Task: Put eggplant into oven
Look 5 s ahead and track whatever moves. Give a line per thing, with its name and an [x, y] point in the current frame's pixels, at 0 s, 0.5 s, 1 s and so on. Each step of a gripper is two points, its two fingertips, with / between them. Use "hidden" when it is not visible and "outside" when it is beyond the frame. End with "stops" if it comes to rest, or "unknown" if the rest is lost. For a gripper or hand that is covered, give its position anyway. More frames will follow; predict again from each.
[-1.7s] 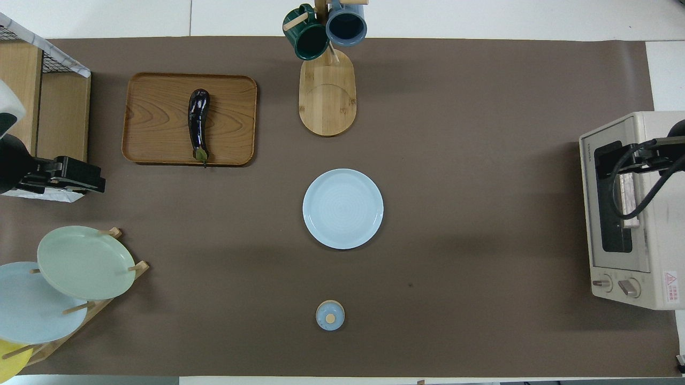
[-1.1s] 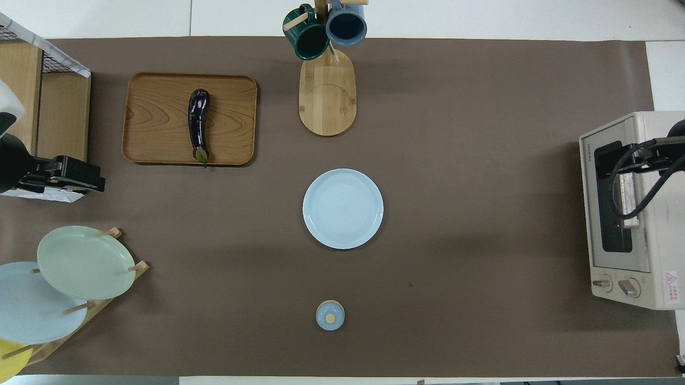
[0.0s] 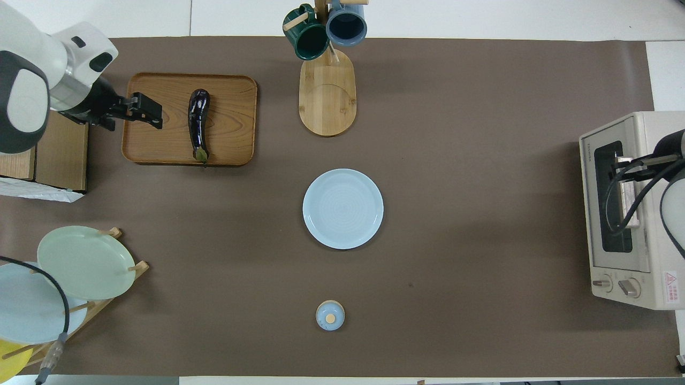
dark purple eggplant: [198, 125] [198, 125] [198, 125] [198, 125] [194, 123] [212, 137] [293, 184] [339, 215] [342, 218] [336, 216] [336, 216]
oven door with glass window: [615, 195] [615, 195] [612, 195] [587, 194] [565, 198] [559, 200] stops
robot's left gripper: [157, 121]/[113, 123] [202, 104]/[165, 106] [213, 109]/[178, 110] [211, 112]/[187, 113] [199, 108]/[184, 109] [231, 127]/[213, 130] [319, 170]/[301, 172] [348, 198]/[332, 199] [349, 203]/[333, 204] [344, 188]/[307, 192] [273, 144]/[230, 151]
robot's right gripper: [625, 176]/[613, 178] [631, 197]/[630, 197] [629, 197]/[628, 197] [571, 194]/[571, 194] [528, 191]/[528, 192] [516, 194]/[516, 194] [511, 195]/[511, 195] [492, 196]/[491, 196] [484, 182]/[473, 183] [490, 174]/[456, 178] [446, 172]/[404, 175]

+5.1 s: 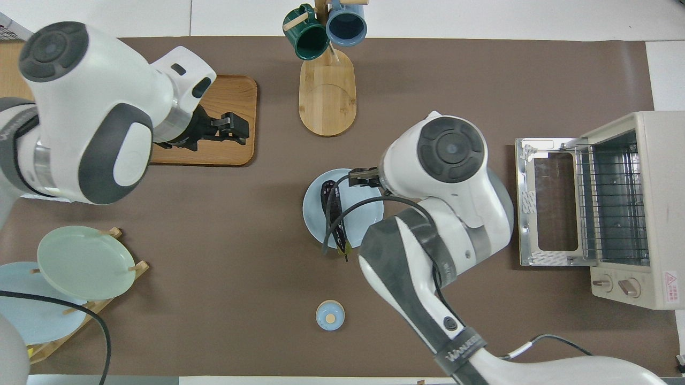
dark purple eggplant: [336, 216] [336, 216] [336, 216] [336, 216] [342, 217] [390, 193] [494, 169] hidden hidden hidden [595, 210]
light blue plate: [342, 209] [342, 209] [342, 209] [342, 209] [349, 213] [394, 195] [488, 174] hidden hidden [618, 201] [610, 203]
robot's left gripper: [244, 138]/[200, 144] [151, 142]/[101, 146] [143, 173]/[90, 175] [147, 177]/[95, 178] [148, 177]/[95, 178] [145, 173]/[92, 175] stops
robot's right gripper: [418, 176]/[375, 178] [321, 206]/[280, 209] [311, 212]/[294, 213] [312, 219]/[302, 220] [310, 221]/[309, 222] [332, 207]/[331, 207] [438, 168]/[436, 168] [512, 193]/[510, 194] [572, 200]/[570, 200] [581, 207]/[580, 207] [580, 210]/[569, 211]

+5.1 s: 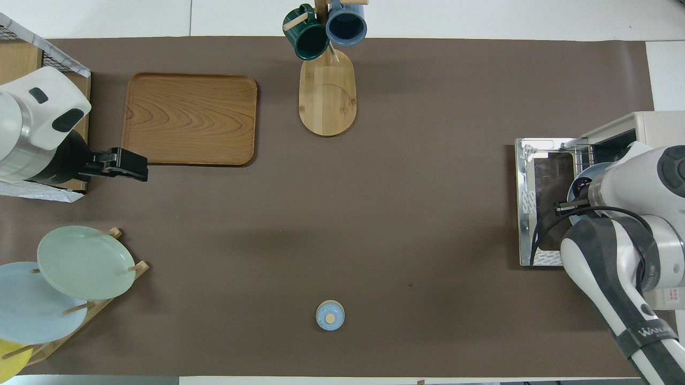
oven door with glass window: [555, 201] [555, 201] [555, 201] [555, 201] [555, 201] [560, 200] [587, 195] [608, 194] [614, 195] stops
robot's right gripper: [579, 209]/[568, 211] [533, 191]/[530, 192] [494, 193]/[494, 193] [500, 199]/[500, 199] [512, 199]/[511, 199] [517, 198]/[517, 198] [577, 186]/[576, 187] [605, 185]/[604, 185] [626, 188]/[624, 189] [626, 175]/[614, 178] [622, 170]/[590, 178]

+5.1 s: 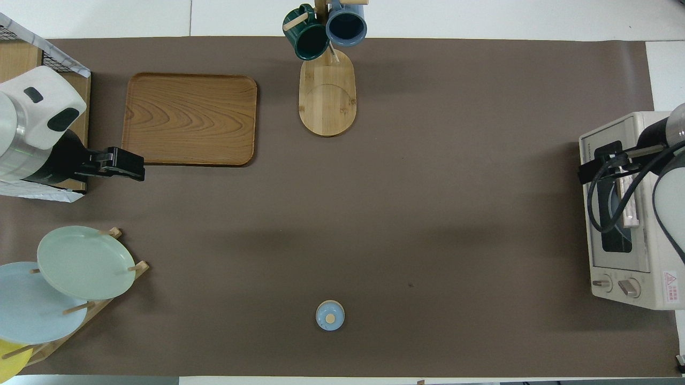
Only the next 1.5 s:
robot's right gripper: [628, 168]/[585, 177] [644, 164]/[589, 176] [647, 166]/[592, 176] [660, 163]/[604, 170]

